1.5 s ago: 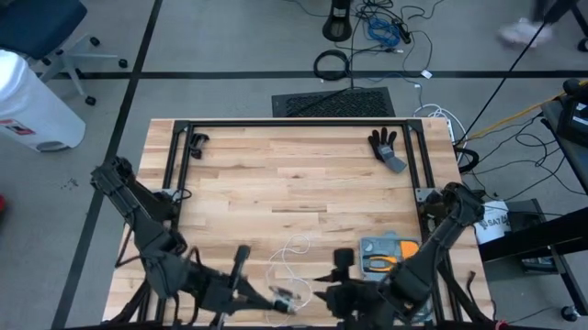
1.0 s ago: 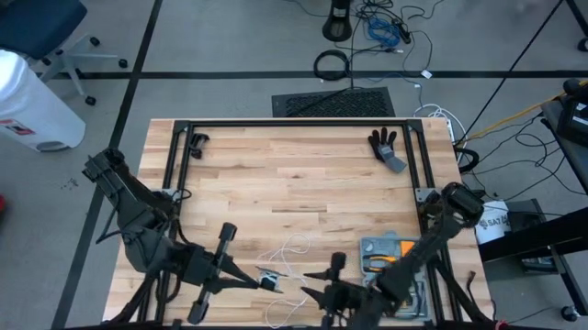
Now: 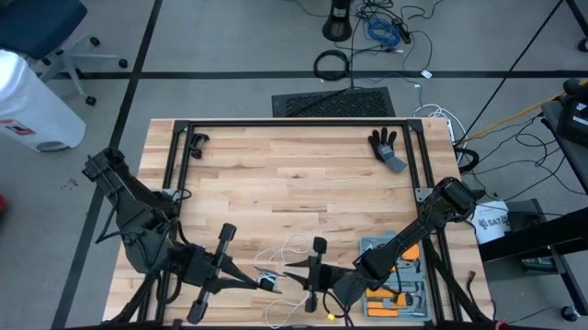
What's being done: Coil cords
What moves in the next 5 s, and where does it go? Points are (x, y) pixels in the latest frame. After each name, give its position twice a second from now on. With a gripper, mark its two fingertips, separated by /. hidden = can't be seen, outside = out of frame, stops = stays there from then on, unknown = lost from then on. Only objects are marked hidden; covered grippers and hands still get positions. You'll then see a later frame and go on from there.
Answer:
wire spool: (267, 280) (267, 281) (267, 281) (261, 278) (258, 274) (264, 271) (271, 269) (277, 268) (281, 288) (285, 308) hidden
white cord: (284, 274) (283, 274) (282, 274) (286, 281) (291, 289) (298, 288) (306, 288) (312, 289) (304, 287) (296, 285) (292, 294)
robot's left gripper: (257, 286)/(257, 286) (257, 286)/(257, 286) (257, 287)/(256, 287) (255, 289)/(254, 289) (248, 278)/(247, 278) (255, 265)/(255, 265) (267, 275)/(267, 276) (272, 268)/(272, 269) (270, 298)/(270, 298) (277, 312)/(277, 312) outside
robot's right gripper: (284, 271)/(285, 266) (284, 270)/(285, 267) (281, 270)/(282, 263) (287, 277)/(287, 277) (316, 302)/(316, 302) (331, 318)/(331, 318) (327, 301)/(327, 301) (339, 321)/(339, 321) (322, 306)/(322, 306) (299, 280)/(299, 280) (296, 285)/(296, 285)

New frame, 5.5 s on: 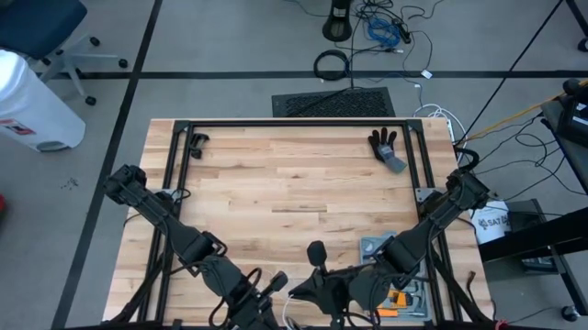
wire spool: hidden hidden (284, 326) (284, 277) (283, 225) (273, 207) (272, 231) (272, 254) (262, 248) (249, 259) (243, 265)
white cord: (289, 307) (285, 295) (289, 299) (299, 292) (302, 271) (304, 257) (301, 259) (297, 261) (297, 264) (288, 266) (283, 266)
robot's left gripper: outside outside outside (274, 287)/(274, 287) (277, 226)/(277, 226) (263, 209)/(263, 209) (261, 245)/(261, 245) (268, 275)/(268, 275) (248, 248)/(248, 249) (232, 266)/(232, 266) (232, 266)/(232, 267)
robot's right gripper: (289, 295)/(289, 295) (293, 289)/(293, 289) (302, 291)/(302, 291) (318, 276)/(318, 276) (330, 251)/(330, 251) (328, 242)/(329, 231) (297, 242)/(299, 232) (296, 251)/(297, 242) (307, 254)/(306, 244) (296, 246)/(296, 237) (283, 258)/(281, 249)

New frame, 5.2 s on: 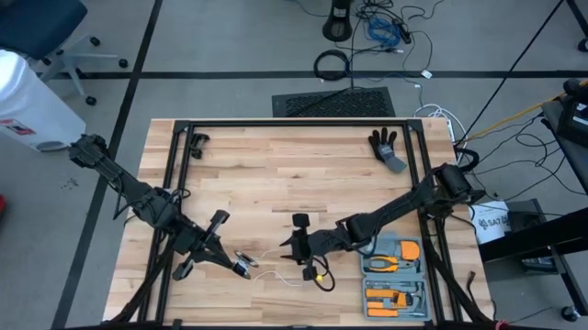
wire spool: (243, 265) (243, 265) (245, 263) (249, 260) (252, 263) (255, 265) (256, 269) (256, 274) (258, 277) (261, 275) (262, 272)
white cord: (283, 266) (282, 265) (281, 268) (279, 274) (273, 277) (268, 275) (262, 269) (256, 264) (254, 271) stops
robot's left gripper: (231, 267)/(231, 267) (231, 267)/(231, 267) (231, 267)/(231, 267) (238, 259)/(238, 259) (242, 266)/(242, 267) (245, 264)/(245, 265) (247, 272)/(247, 272) (245, 274)/(245, 274) (243, 281)/(243, 281) (250, 274)/(250, 274) (251, 272)/(251, 272)
robot's right gripper: (281, 256)/(280, 247) (278, 256)/(277, 249) (278, 254)/(278, 254) (285, 278)/(285, 278) (276, 270)/(276, 270) (278, 270)/(278, 270) (267, 249)/(267, 249) (258, 250)/(258, 250) (253, 255)/(253, 255) (255, 263)/(255, 263) (255, 255)/(255, 255)

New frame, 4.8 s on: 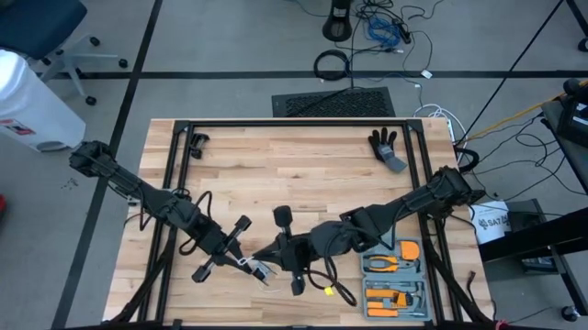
wire spool: (263, 271) (260, 274) (256, 280) (252, 286) (247, 283) (248, 278) (252, 273) (253, 271) (254, 270) (253, 268) (250, 266)
white cord: (254, 273) (255, 272) (258, 269) (260, 267) (255, 268) (249, 272) (248, 277) (249, 280) (250, 282) (253, 284) (256, 286)
robot's left gripper: (251, 272)/(251, 272) (249, 275)/(249, 275) (247, 277)/(247, 277) (238, 284)/(238, 284) (234, 283)/(234, 283) (234, 279)/(234, 279) (240, 273)/(240, 273) stops
robot's right gripper: (253, 255)/(253, 255) (255, 258)/(255, 258) (249, 247)/(249, 247) (252, 249)/(250, 242) (263, 254)/(261, 243) (268, 272)/(269, 262) (245, 267)/(247, 257) (258, 266)/(260, 258) (250, 277)/(251, 268) (247, 270)/(247, 268) (254, 274)/(254, 274)

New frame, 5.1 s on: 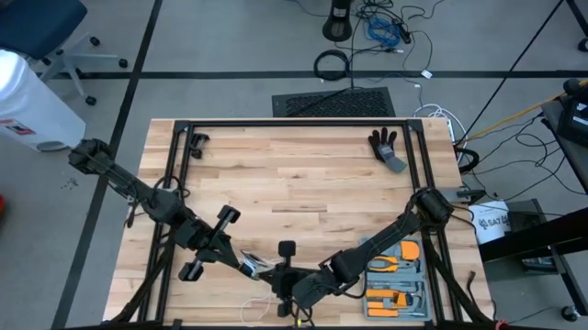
wire spool: (250, 266) (241, 254) (242, 248) (246, 249) (247, 259) (251, 268) (256, 276) (261, 284) (258, 289) (255, 295) (254, 298)
white cord: (256, 287) (267, 272) (286, 272) (284, 276) (277, 269) (272, 268) (267, 269) (263, 270) (260, 274) (258, 278) (255, 280)
robot's left gripper: (238, 267)/(238, 267) (228, 256)/(228, 256) (230, 251)/(230, 251) (235, 251)/(235, 251) (236, 262)/(236, 262) (238, 270)/(238, 270) (240, 281)/(240, 281) (249, 285)/(249, 286) (245, 294)/(245, 294) (241, 297)/(241, 297) (240, 298)/(240, 298)
robot's right gripper: (258, 273)/(258, 273) (285, 262)/(285, 262) (305, 265)/(305, 265) (303, 278)/(303, 278) (290, 265)/(290, 265) (273, 269)/(273, 269) (259, 262)/(259, 262) (258, 265)/(258, 265) (258, 265)/(258, 265) (257, 256)/(257, 256) (255, 259)/(255, 259)

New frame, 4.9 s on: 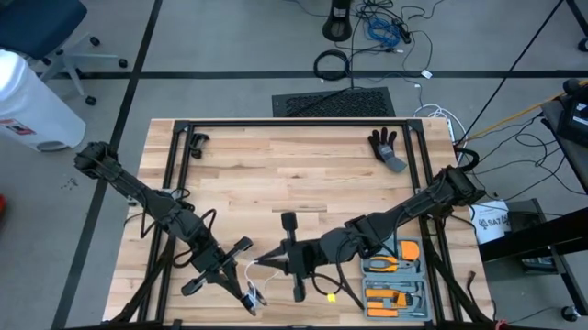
wire spool: (253, 299) (258, 295) (257, 295) (260, 291) (259, 283) (255, 272) (251, 260) (246, 251) (243, 243) (245, 235) (248, 232)
white cord: (255, 280) (254, 280) (254, 281) (257, 282) (259, 280) (260, 276) (260, 271) (262, 267) (256, 265) (244, 263) (238, 258)
robot's left gripper: (240, 298)/(240, 298) (245, 294)/(245, 294) (245, 294)/(245, 294) (246, 291)/(246, 291) (246, 283)/(246, 284) (240, 267)/(240, 268) (236, 258)/(236, 258) (236, 254)/(235, 254) (229, 248)/(229, 248) (234, 238)/(234, 238) (239, 236)/(239, 236)
robot's right gripper: (255, 259)/(255, 259) (251, 263)/(251, 263) (252, 268)/(252, 268) (254, 272)/(254, 272) (259, 276)/(259, 276) (268, 273)/(268, 273) (282, 264)/(281, 261) (275, 255)/(275, 249) (273, 264)/(272, 258) (246, 268)/(246, 259) (237, 261)/(241, 246)

